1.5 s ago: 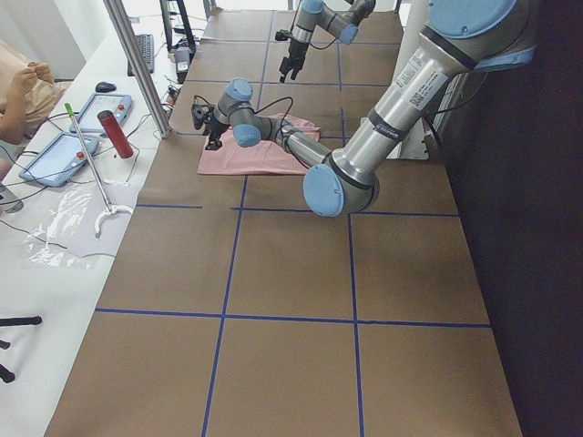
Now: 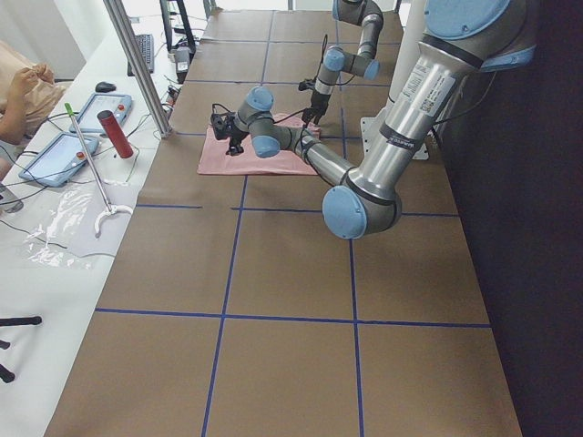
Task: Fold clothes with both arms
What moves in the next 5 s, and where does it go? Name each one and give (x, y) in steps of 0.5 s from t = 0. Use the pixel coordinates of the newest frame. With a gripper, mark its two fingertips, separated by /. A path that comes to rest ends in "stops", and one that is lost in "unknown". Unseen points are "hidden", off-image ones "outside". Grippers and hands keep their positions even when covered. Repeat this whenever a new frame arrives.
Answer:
robot's left gripper: (228, 154)/(224, 140) (228, 153)/(224, 140) (228, 153)/(224, 140) (237, 152)/(234, 139) (292, 152)/(287, 140) (317, 162)/(311, 152) (319, 171)/(314, 161) (319, 173)/(314, 163) (322, 174)/(316, 165) (324, 174)/(320, 166) (323, 168)/(323, 168)
robot's right gripper: (305, 129)/(315, 125) (306, 130)/(315, 125) (309, 129)/(311, 129) (310, 127)/(310, 127) (310, 121)/(310, 121) stops

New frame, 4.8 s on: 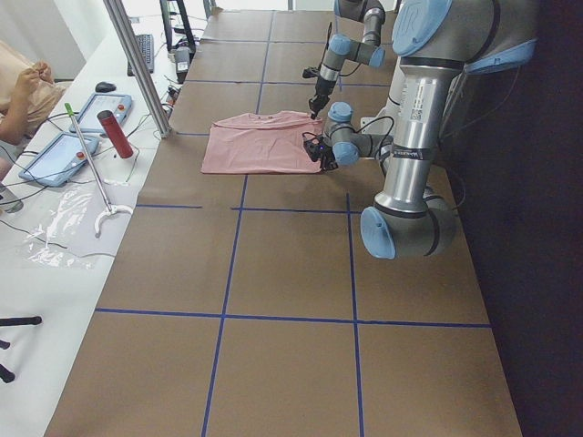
robot's left gripper: (324, 171)/(322, 167) (323, 165)/(323, 165) (323, 161)/(323, 161) (328, 146)/(328, 145) (312, 123)/(312, 123) (270, 130)/(270, 130) (248, 139)/(248, 139) (241, 146)/(241, 146) (205, 177)/(204, 170) (198, 195)/(201, 175) (169, 245)/(184, 220)
robot's right gripper: (312, 119)/(313, 119) (312, 117)/(313, 117) (315, 111)/(315, 110) (316, 105)/(316, 105) (298, 93)/(299, 93) (259, 97)/(260, 97) (241, 103)/(242, 103) (237, 109)/(238, 109) (210, 100)/(220, 98) (208, 72)/(220, 68) (224, 28)/(229, 20)

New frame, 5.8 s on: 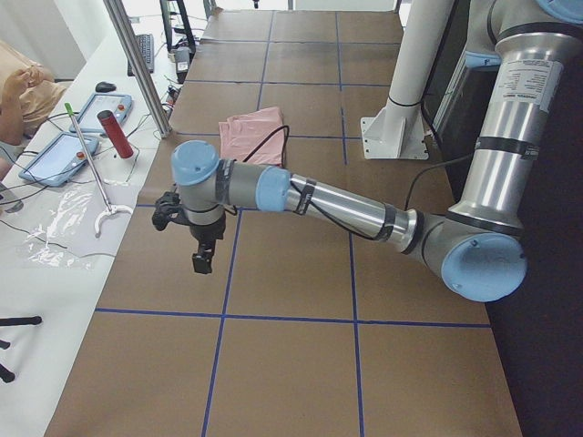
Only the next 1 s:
robot's left gripper: (207, 272)/(219, 241) (229, 284)/(242, 255) (228, 281)/(241, 251)

